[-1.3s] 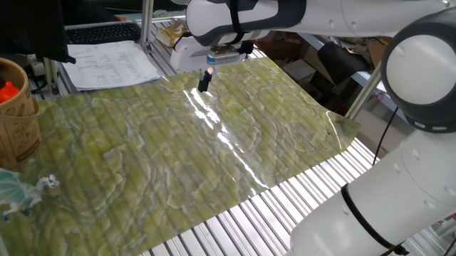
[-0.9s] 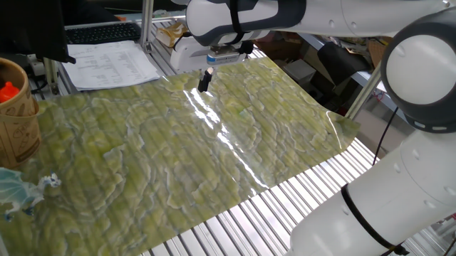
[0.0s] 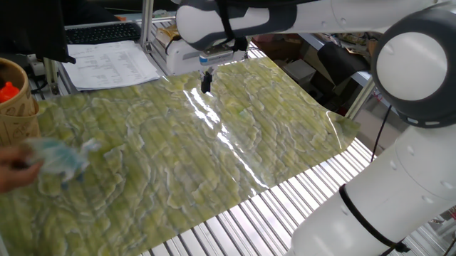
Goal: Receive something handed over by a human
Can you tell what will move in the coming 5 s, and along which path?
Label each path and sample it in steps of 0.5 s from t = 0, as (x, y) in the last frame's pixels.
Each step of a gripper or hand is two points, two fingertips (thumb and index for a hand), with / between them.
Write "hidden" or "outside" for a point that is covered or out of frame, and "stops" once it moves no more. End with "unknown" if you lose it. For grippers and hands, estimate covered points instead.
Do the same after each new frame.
blue and white toy dragon: (61, 159) (80, 151) (99, 143) (119, 135) (138, 127) (157, 119) (162, 119) (151, 112) (170, 127) (170, 128) (176, 126)
human hand on the left: (41, 165)/(33, 149) (61, 157)/(55, 140) (82, 148)/(77, 132) (103, 140)/(98, 123) (124, 131)/(120, 115) (145, 123)/(141, 107) (152, 122)/(148, 107) (153, 113)/(149, 100) (166, 127)/(164, 112) (168, 126)/(166, 112) (179, 121)/(177, 107)
gripper: (206, 91)/(206, 91) (204, 92)/(204, 92) (206, 92)/(206, 92) (209, 91)/(209, 91) (210, 91)/(210, 91) (210, 91)/(210, 91) (210, 91)/(210, 91) (227, 92)/(200, 94) (237, 105)/(210, 103) (238, 106)/(209, 100) (249, 109)/(221, 102)

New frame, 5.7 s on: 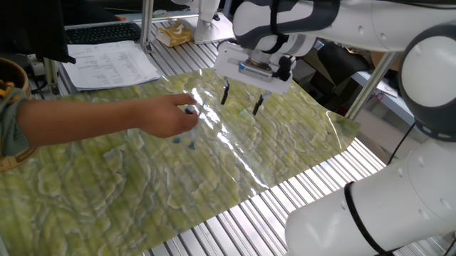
blue and white toy dragon: (187, 123) (205, 130) (197, 135) (194, 128) (183, 126) (157, 114) (196, 124) (213, 128) (215, 128) (228, 119) (207, 109)
human hand on the left: (197, 117)/(195, 101) (206, 121)/(205, 106) (202, 125)/(201, 110) (195, 120)/(194, 104) (177, 120)/(176, 104) (163, 110)/(162, 95) (194, 117)/(193, 100) (211, 118)/(211, 101) (218, 117)/(217, 100) (232, 109)/(231, 92) (210, 102)/(209, 85)
gripper: (252, 113)/(224, 104) (251, 122)/(224, 110) (254, 124)/(227, 111) (260, 131)/(234, 118) (250, 132)/(223, 118) (250, 120)/(222, 107) (249, 118)/(221, 106) (248, 118)/(220, 104) (252, 117)/(224, 106) (244, 117)/(217, 105) (218, 119)/(190, 106)

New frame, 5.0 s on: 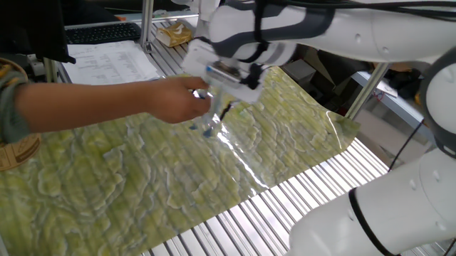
blue and white toy dragon: (207, 109) (181, 110) (175, 111) (177, 114) (177, 124) (176, 135) (176, 145) (176, 155) (175, 165) (179, 147) (180, 127)
human hand on the left: (210, 102)/(209, 85) (180, 106)/(179, 89) (171, 106)/(169, 89) (169, 109)/(168, 93) (160, 121)/(160, 104) (151, 132)/(151, 116) (141, 144)/(143, 127) (132, 156)/(135, 139) (123, 167)/(127, 150) outside outside
gripper: (216, 119)/(188, 106) (200, 119)/(171, 106) (201, 117)/(171, 104) (220, 115)/(190, 103) (219, 118)/(190, 105) (207, 130)/(176, 116) (207, 130)/(176, 116) (207, 130)/(176, 116) (203, 139)/(175, 125) (187, 163)/(170, 155) (189, 137)/(173, 131)

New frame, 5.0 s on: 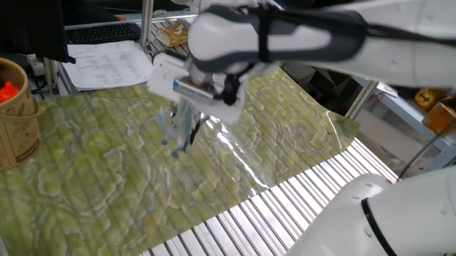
blue and white toy dragon: (180, 127) (188, 115) (195, 104) (201, 95) (204, 92) (204, 92) (197, 90) (193, 75) (196, 65) (192, 73) (182, 79)
human hand on the right: outside outside outside (85, 7)/(83, 14) (87, 15)/(92, 20) (90, 18)/(95, 25) (94, 21)/(100, 28) (105, 23)/(111, 28) (114, 23)/(120, 29) stops
gripper: (189, 142)/(173, 135) (193, 121)/(177, 116) (201, 107)/(186, 105) (204, 102)/(190, 102) (205, 95)/(192, 97) (205, 95)/(192, 97) (199, 95)/(187, 96) (195, 83)/(183, 85) (197, 70)/(185, 71) (193, 77)/(182, 79) (188, 81)/(176, 83)

